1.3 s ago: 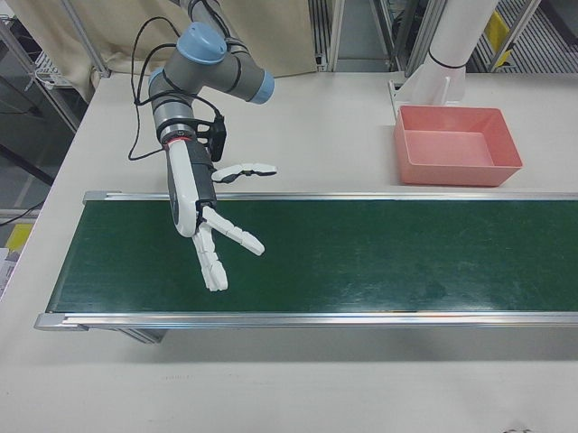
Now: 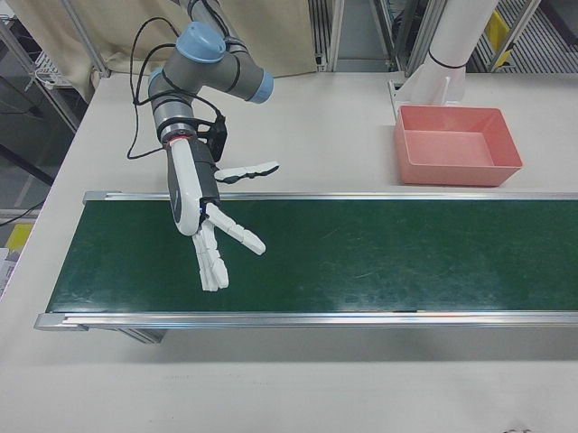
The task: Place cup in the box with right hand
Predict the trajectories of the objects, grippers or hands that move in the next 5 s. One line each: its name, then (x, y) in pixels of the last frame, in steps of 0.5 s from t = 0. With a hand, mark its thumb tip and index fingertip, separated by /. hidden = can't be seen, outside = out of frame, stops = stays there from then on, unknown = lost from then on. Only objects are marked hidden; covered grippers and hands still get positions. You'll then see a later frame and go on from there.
blue plastic cup: hidden hidden hidden hidden hidden (548, 239) (497, 238) (441, 238) (386, 238) (344, 236) (327, 216)
five-fingered robot hand: (278, 166)/(263, 251) (285, 168)/(274, 250) (291, 170)/(285, 250) (300, 174)/(297, 252) (319, 193)/(319, 267) (332, 201)/(333, 274) (337, 197)/(339, 272) (340, 196)/(343, 271) (342, 196)/(347, 270) (339, 205)/(345, 263) (345, 202)/(353, 236)

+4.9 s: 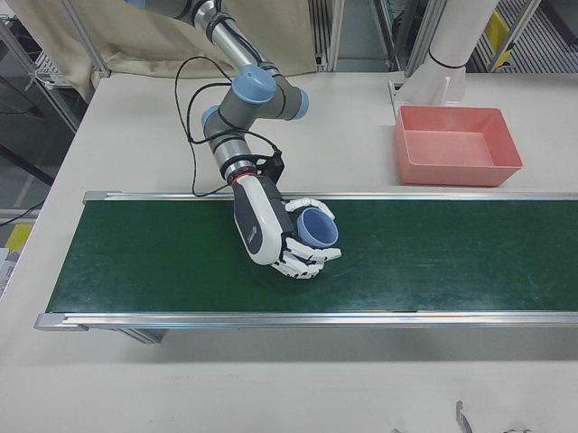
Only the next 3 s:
blue plastic cup: (315, 232) (388, 134) (455, 44) (459, 48) (462, 62) (454, 119) (448, 163)
five-fingered robot hand: (333, 218)/(340, 253) (404, 118)/(424, 142) (470, 25)/(502, 40) (471, 27)/(510, 50) (472, 29)/(517, 57) (479, 26)/(521, 54) (483, 24)/(524, 52)

